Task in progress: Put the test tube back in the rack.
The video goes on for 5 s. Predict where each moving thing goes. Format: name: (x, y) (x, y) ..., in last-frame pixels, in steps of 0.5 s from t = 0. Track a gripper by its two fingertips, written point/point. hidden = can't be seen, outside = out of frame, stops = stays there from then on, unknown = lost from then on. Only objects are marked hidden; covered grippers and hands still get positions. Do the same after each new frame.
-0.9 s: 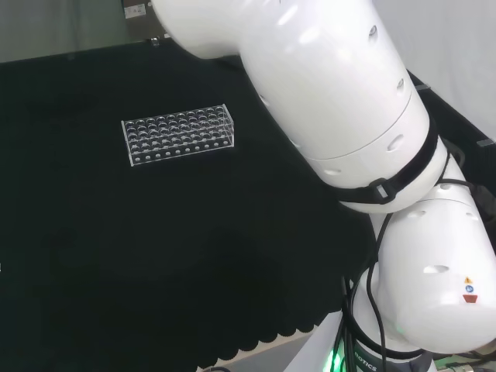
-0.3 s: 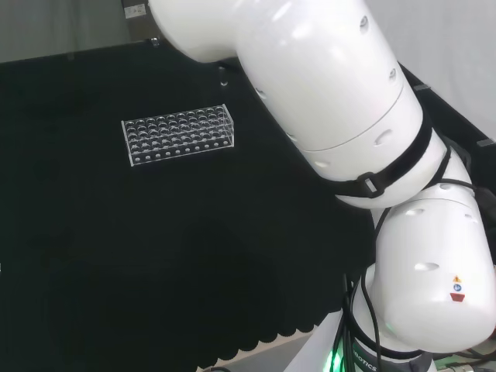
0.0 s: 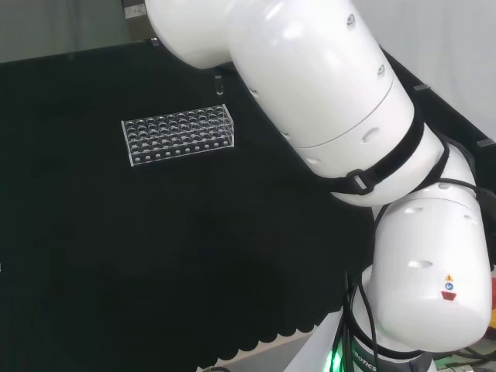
clear glass test tube: (219, 71) (215, 81) (213, 86) (215, 84) (217, 83) (218, 85) (218, 90) (217, 100) stops
robot gripper: (214, 59)/(222, 51) (210, 70)/(218, 62) (208, 75)/(216, 67) (210, 74)/(218, 66) (212, 72)/(220, 64) (213, 74)/(221, 67) (214, 81)/(221, 73) (212, 93)/(219, 86) (211, 98)/(220, 87) (210, 91)/(222, 76) (212, 71)/(223, 57)

